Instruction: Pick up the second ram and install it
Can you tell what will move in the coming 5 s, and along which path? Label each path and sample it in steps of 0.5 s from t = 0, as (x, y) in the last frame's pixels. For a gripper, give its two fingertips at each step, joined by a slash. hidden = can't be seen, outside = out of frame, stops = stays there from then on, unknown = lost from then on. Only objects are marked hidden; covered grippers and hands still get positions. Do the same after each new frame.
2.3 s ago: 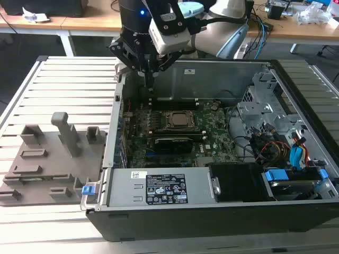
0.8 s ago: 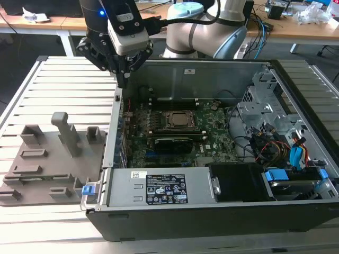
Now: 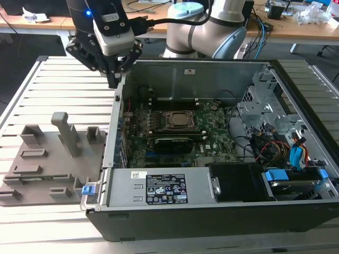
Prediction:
gripper: (114, 92)/(114, 92) (109, 93)/(108, 93) (104, 93)/(104, 93) (99, 93)/(99, 93) (92, 93)/(92, 93) (86, 94)/(86, 94) (80, 94)/(80, 94) (73, 94)/(72, 94) (63, 95)/(63, 95) (55, 95)/(55, 95) (47, 96)/(47, 96)

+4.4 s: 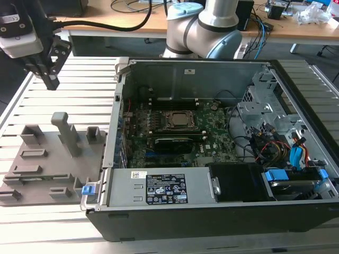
gripper: (56, 95)/(56, 95) (49, 95)/(49, 95) (41, 96)/(41, 96) (36, 96)/(35, 96) (31, 97)/(31, 97) (27, 97)/(27, 97) (24, 98)/(23, 98) (19, 105)/(19, 105) (16, 112)/(16, 112) stops

